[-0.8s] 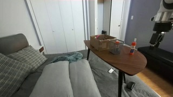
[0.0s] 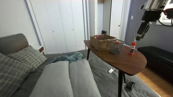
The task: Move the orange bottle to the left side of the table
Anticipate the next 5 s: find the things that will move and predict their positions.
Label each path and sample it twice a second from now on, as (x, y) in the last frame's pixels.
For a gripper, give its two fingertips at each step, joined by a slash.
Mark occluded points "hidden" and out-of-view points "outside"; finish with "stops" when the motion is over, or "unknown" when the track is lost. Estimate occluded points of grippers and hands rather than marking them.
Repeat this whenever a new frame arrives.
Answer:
orange and white glue stick: (116, 47) (116, 47) (116, 47) (116, 47) (116, 47) (117, 47) (117, 47) (117, 45) (120, 37) (124, 39) (127, 44)
gripper: (141, 38)/(138, 40) (125, 33)/(120, 36) (122, 35)/(117, 37) (121, 36)/(115, 39) (119, 40)/(114, 41) (119, 41)/(116, 41) (119, 42)/(116, 42) (119, 41)/(117, 42) (122, 28)/(120, 29) (131, 25)/(129, 25) (128, 37)/(127, 38)

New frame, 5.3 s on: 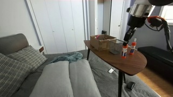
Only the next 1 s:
gripper: (126, 44)/(124, 45) (124, 46)/(123, 47) (126, 36)/(122, 39)

